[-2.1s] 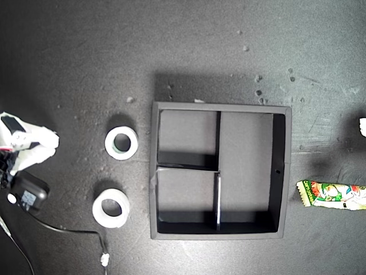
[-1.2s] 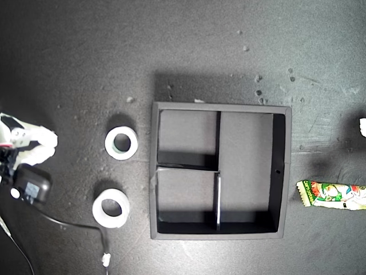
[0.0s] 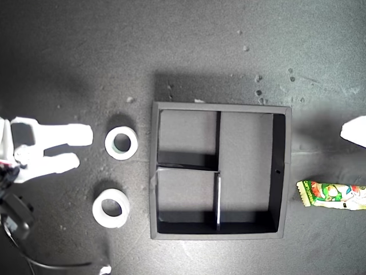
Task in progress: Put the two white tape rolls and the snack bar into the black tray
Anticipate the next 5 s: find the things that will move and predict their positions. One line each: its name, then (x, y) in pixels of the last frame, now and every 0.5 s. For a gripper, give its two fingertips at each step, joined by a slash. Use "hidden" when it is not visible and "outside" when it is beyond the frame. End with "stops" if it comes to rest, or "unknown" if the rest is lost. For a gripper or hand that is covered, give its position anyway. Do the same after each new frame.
narrow white tape roll: (121, 143) (121, 143) (121, 143) (118, 143) (114, 142) (137, 158) (159, 174) (175, 190) (181, 201) (187, 206) (181, 212)
black divided tray: (220, 171) (220, 171) (220, 171) (220, 171) (220, 171) (220, 171) (220, 171) (220, 171) (220, 171) (219, 172) (212, 175)
left gripper: (91, 135)/(78, 161) (111, 157)/(97, 168) (133, 153)/(121, 150) (127, 145)/(114, 146) (119, 141)/(109, 143) (139, 159)/(129, 161) (159, 176)/(150, 179) (173, 192)/(164, 196) (179, 202)/(170, 207) (184, 207)/(175, 212) (188, 212)/(171, 219)
right gripper: (344, 127)/(341, 135) (344, 125)/(341, 133) (343, 130)/(341, 138) (343, 134)/(341, 142) (342, 141)/(341, 150) (334, 170)/(339, 188) (327, 199)/(338, 225) (333, 201)/(343, 240) (348, 172)/(350, 222) (344, 161)/(346, 209) (341, 162)/(344, 209)

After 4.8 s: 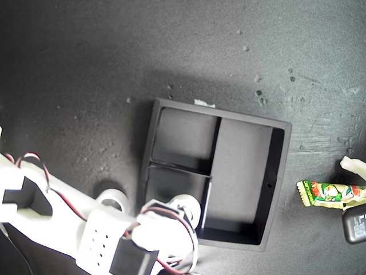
narrow white tape roll: (184, 211) (177, 212) stops
wide white tape roll: (111, 208) (111, 208) (111, 208) (111, 208) (111, 208) (111, 208) (111, 208) (109, 207) (98, 211) (120, 192) (166, 155)
green wrapped snack bar: (350, 197) (350, 197) (355, 201) (361, 179) (360, 160) (363, 159) (362, 166) (362, 162) (362, 142) (335, 140) (291, 154)
left gripper: (182, 211)/(173, 217) (198, 212)/(168, 221) (140, 188)/(118, 201) (98, 215)/(86, 223) (85, 207)/(79, 219) (91, 207)/(84, 220) (104, 205)/(96, 220) (106, 208)/(99, 220) (95, 214)/(89, 223) (116, 194)/(109, 201) (162, 158)/(152, 161)
right gripper: (342, 162)/(345, 209) (341, 162)/(343, 209) (346, 184)/(349, 210) (355, 169)/(355, 187) (345, 147)/(333, 168) (354, 147)/(344, 166) (352, 155)/(343, 172) (352, 151)/(340, 168) (354, 130)/(348, 150) (323, 134)/(327, 150) (269, 160)/(282, 165)

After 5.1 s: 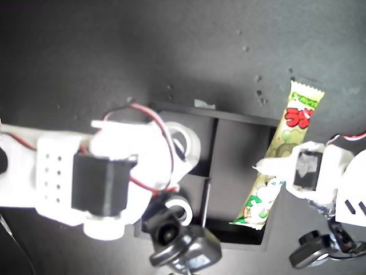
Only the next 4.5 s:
wide white tape roll: (178, 145) (176, 155) (188, 156) (192, 157) stops
green wrapped snack bar: (279, 158) (264, 157) (269, 159) (256, 167) (246, 173) stops
left gripper: (174, 148)/(164, 150) (171, 157)/(160, 160) (181, 154)/(158, 162) (171, 154)/(147, 162) (131, 143)/(113, 149) (60, 139)/(53, 150) (55, 140)/(52, 150) (56, 139)/(53, 150) stops
right gripper: (255, 167)/(271, 169) (240, 167)/(256, 169) (245, 169)/(260, 171) (230, 168)/(262, 174) (237, 147)/(278, 164) outside (355, 119)/(353, 129) (357, 119)/(356, 129) (360, 118)/(360, 128) (363, 118)/(363, 127)

